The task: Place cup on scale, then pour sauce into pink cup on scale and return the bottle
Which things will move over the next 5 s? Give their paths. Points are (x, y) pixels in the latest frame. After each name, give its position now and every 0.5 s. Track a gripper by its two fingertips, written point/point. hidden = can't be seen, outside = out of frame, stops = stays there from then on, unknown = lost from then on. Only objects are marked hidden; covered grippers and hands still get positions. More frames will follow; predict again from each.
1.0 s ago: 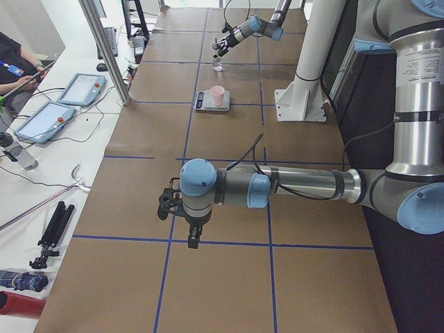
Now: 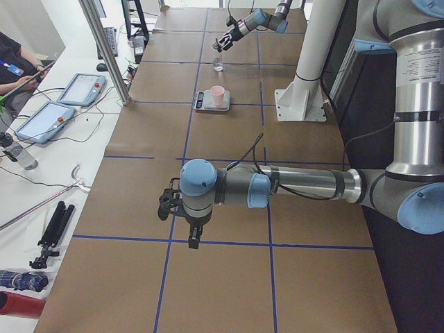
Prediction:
robot's right gripper: (218, 53)/(218, 46) (218, 53)/(219, 46) (219, 51)/(219, 44) (218, 44)/(218, 37) (218, 41)/(217, 33) (214, 36)/(213, 30) (212, 20)/(211, 14) (220, 10)/(217, 2) (235, 7)/(234, 1) (236, 9)/(236, 3) (231, 8)/(230, 2)

